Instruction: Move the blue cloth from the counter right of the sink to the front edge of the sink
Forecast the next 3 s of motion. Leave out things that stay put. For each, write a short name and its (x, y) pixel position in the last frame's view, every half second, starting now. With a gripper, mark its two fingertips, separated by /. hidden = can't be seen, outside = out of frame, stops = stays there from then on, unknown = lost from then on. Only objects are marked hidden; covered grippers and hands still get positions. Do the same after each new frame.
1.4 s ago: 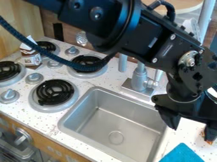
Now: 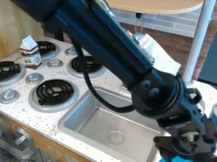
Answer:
blue cloth: (181, 158) hidden hidden (153, 159) (138, 156) (129, 154) (128, 153)
black robot gripper: (171, 161)/(200, 161) outside outside outside (114, 161)/(129, 161) (108, 160)/(124, 159) (100, 145)/(124, 152)

